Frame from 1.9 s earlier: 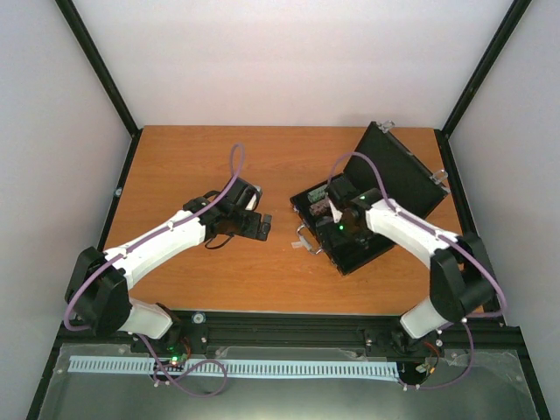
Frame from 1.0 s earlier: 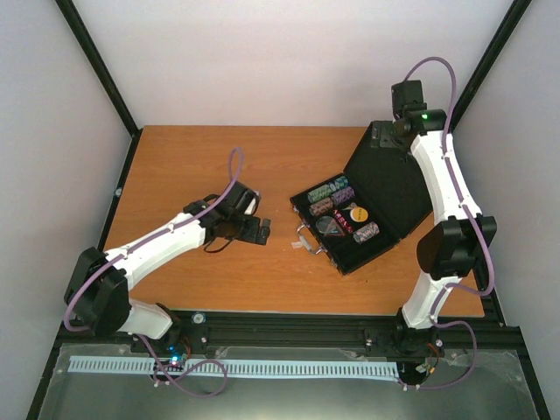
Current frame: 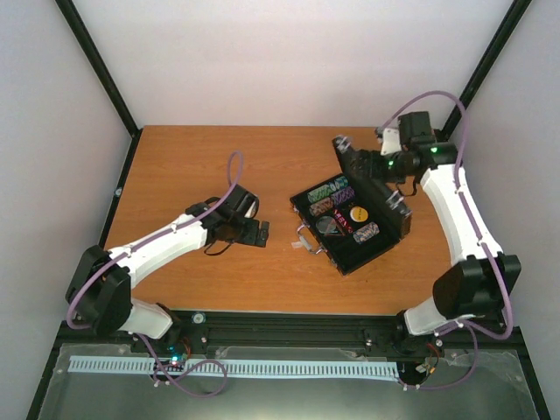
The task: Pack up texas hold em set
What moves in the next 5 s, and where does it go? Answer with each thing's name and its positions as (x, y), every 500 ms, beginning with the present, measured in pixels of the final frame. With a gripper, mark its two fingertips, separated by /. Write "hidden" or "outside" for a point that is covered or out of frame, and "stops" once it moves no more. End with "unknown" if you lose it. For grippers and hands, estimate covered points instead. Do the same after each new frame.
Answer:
black poker set case: (353, 208) (346, 221) stops
robot's left gripper: (236, 231)/(267, 235) (238, 230)/(268, 234) (251, 219)/(278, 214) (283, 202)/(291, 198) (291, 202)/(291, 202) (287, 210)/(287, 210) (281, 215)/(281, 215) (289, 204)/(289, 204) (291, 204)/(291, 204) (283, 220)/(283, 220) (284, 207)/(284, 207)
robot's right gripper: (347, 168)/(377, 173) (324, 190)/(353, 193) (336, 194)/(337, 194) (337, 200)/(337, 200) (338, 204)/(338, 204) stops

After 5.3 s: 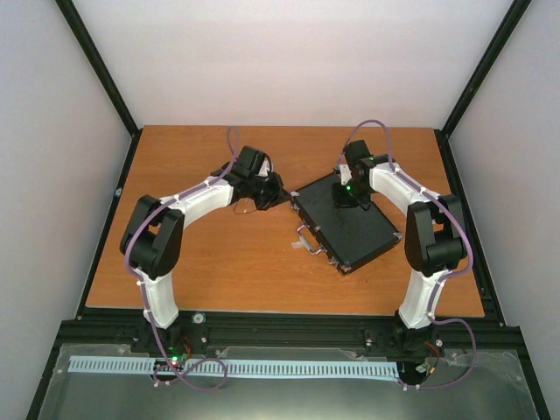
robot's left gripper: (289, 197)/(289, 197) (292, 204)/(292, 204) (294, 206)/(294, 206) (293, 208)/(293, 208) (284, 222)/(284, 222) (283, 220)/(283, 220) (287, 207)/(287, 207) (287, 212)/(287, 212) (290, 205)/(290, 205) (288, 212)/(288, 212) (285, 214)/(285, 214)

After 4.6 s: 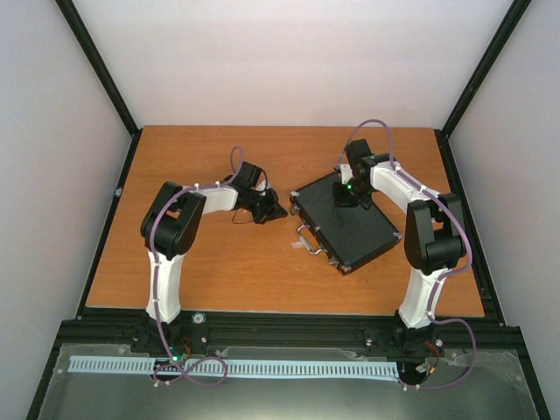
black poker set case: (346, 221) (346, 221) (346, 221) (346, 220) (346, 220) (346, 220) (346, 220) (345, 220) (345, 220) (343, 221) (334, 226)
robot's left gripper: (286, 214)/(286, 214) (287, 214)/(287, 214) (291, 216)/(291, 216) (294, 214)/(294, 214) (283, 226)/(283, 226) (286, 217)/(286, 217) (288, 212)/(288, 212) (290, 210)/(290, 210) (292, 205)/(292, 205) (291, 206)/(291, 206) (272, 207)/(272, 207)
robot's right gripper: (337, 206)/(337, 206) (337, 206)/(337, 206) (337, 207)/(337, 207) (338, 204)/(338, 204) (343, 191)/(343, 191) (367, 153)/(367, 153) (358, 167)/(358, 167) (354, 177)/(354, 177) (354, 181)/(354, 181) (352, 181)/(353, 181) (338, 186)/(339, 186)

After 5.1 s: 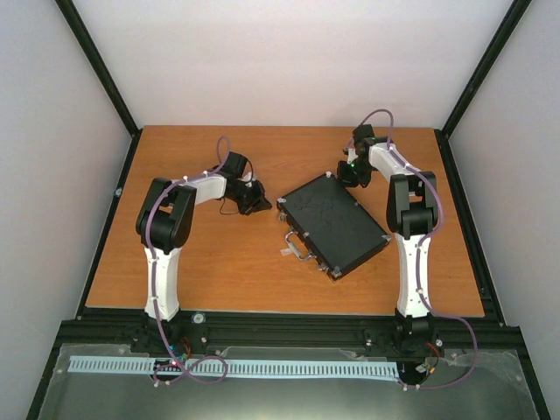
black poker set case: (333, 227) (333, 227) (333, 227) (333, 227) (333, 227) (333, 227) (333, 227) (333, 227) (333, 229) (331, 230) (322, 234)
robot's left gripper: (271, 207)/(271, 207) (274, 208)/(274, 208) (280, 216)/(280, 216) (280, 223)/(280, 223) (280, 225)/(280, 225) (281, 225)/(281, 225) (281, 224)/(281, 224) (281, 224)/(281, 224) (279, 224)/(279, 224) (279, 223)/(279, 223) (260, 231)/(260, 231)
robot's right gripper: (338, 186)/(339, 186) (339, 186)/(339, 186) (339, 186)/(339, 186) (339, 186)/(339, 186) (339, 186)/(339, 187) (339, 187)/(339, 187) (337, 183)/(337, 183) (334, 180)/(335, 180) (330, 180)/(330, 180) (327, 180)/(327, 180) (309, 187)/(310, 187)

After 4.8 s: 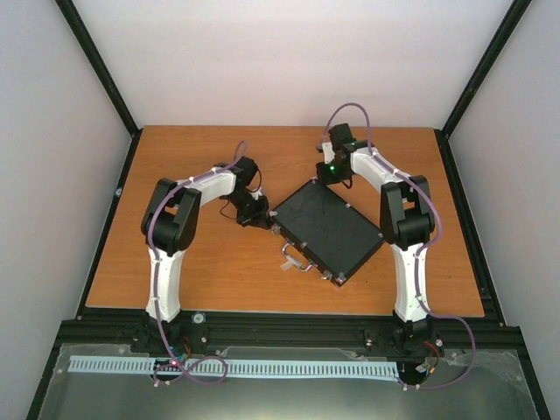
black poker set case: (327, 232) (312, 238) (328, 231) (328, 231) (328, 231) (328, 231) (328, 231) (330, 230) stops
robot's left gripper: (268, 227)/(268, 227) (258, 227)/(258, 227) (268, 204)/(278, 199) (257, 198)/(268, 195) (267, 204)/(267, 204) (273, 212)/(273, 212) (277, 215)/(277, 215) (281, 213)/(281, 213) (288, 205)/(288, 205) (281, 220)/(281, 220) (287, 207)/(287, 207)
robot's right gripper: (318, 183)/(319, 183) (312, 189)/(312, 189) (287, 182)/(288, 182) (302, 217)/(302, 217) stops

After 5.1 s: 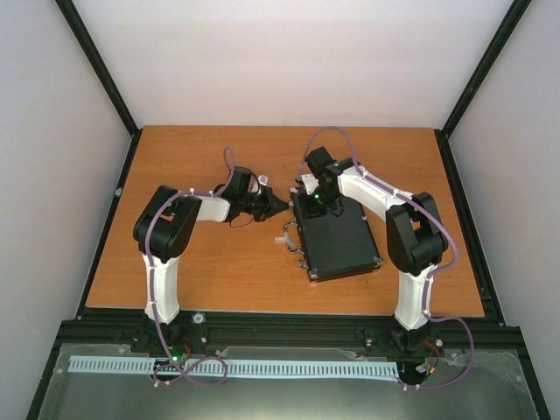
black poker set case: (333, 230) (333, 230) (335, 230) (336, 230) (336, 230) (336, 230) (334, 229) (326, 226) (324, 229) stops
robot's left gripper: (288, 206)/(288, 206) (288, 211)/(288, 211) (291, 208)/(291, 208) (293, 207)/(293, 207) (292, 207)/(292, 207) (292, 207)/(292, 207) (292, 204)/(292, 204) (291, 203)/(291, 203) (278, 212)/(278, 212) (253, 220)/(253, 220) (262, 153)/(262, 153)
robot's right gripper: (304, 220)/(304, 220) (304, 221)/(304, 221) (305, 216)/(305, 216) (348, 195)/(348, 195) (363, 186)/(364, 186) (366, 190)/(366, 190) (362, 193)/(362, 193) (356, 194)/(357, 194) (350, 192)/(352, 192) (356, 180)/(359, 180) (361, 222)/(364, 223)

